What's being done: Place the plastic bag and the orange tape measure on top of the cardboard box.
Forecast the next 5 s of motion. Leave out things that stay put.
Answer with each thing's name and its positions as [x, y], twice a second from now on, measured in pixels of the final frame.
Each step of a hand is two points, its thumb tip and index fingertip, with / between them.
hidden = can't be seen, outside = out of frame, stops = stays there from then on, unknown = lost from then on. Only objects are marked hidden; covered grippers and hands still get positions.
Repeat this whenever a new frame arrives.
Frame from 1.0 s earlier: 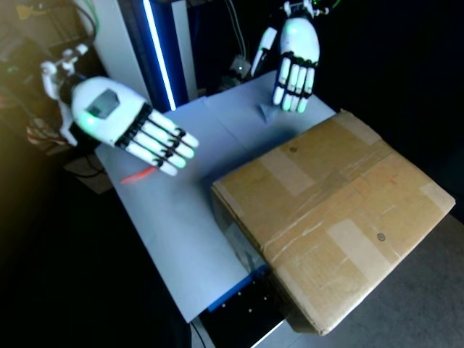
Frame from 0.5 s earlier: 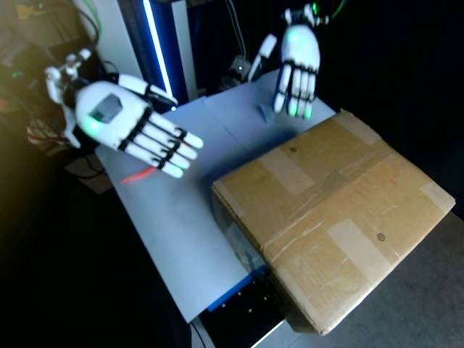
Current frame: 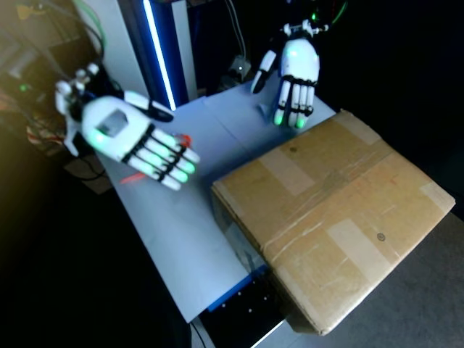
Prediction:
orange tape measure: [171, 151] [174, 152] [177, 152] [173, 150] [171, 140] [173, 120] [217, 122] [277, 148] [304, 175] [310, 182] [312, 185]
small plastic bag: [273, 109] [273, 109] [274, 109] [277, 107] [290, 91] [311, 66] [336, 66] [367, 89] [370, 140] [369, 161] [371, 166]
left robot hand: [173, 117]/[198, 159] [171, 135]/[202, 166] [171, 144]/[202, 162] [170, 143]/[197, 157] [173, 133]/[203, 143] [177, 114]/[209, 125] [223, 113]/[262, 125] [286, 137]/[328, 152] [313, 161]/[349, 186] [317, 163]/[355, 192] [319, 155]/[370, 186]
right robot hand: [254, 91]/[277, 123] [257, 97]/[275, 125] [265, 104]/[275, 124] [270, 106]/[279, 117] [283, 91]/[287, 100] [300, 61]/[306, 71] [323, 62]/[336, 72] [354, 89]/[371, 98] [352, 133]/[367, 152] [340, 146]/[363, 175] [329, 139]/[363, 188]

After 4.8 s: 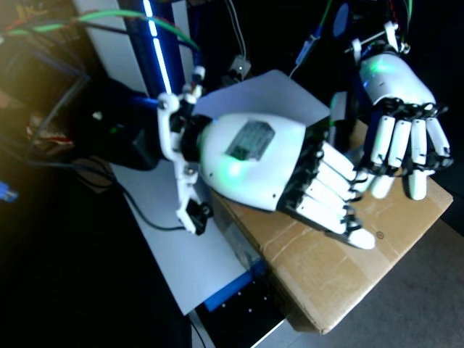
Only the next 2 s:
left robot hand: [318, 159]/[365, 189] [321, 149]/[378, 183] [297, 91]/[395, 91] outside outside
right robot hand: [331, 144]/[359, 187] [326, 132]/[368, 189] [339, 74]/[401, 70] outside outside

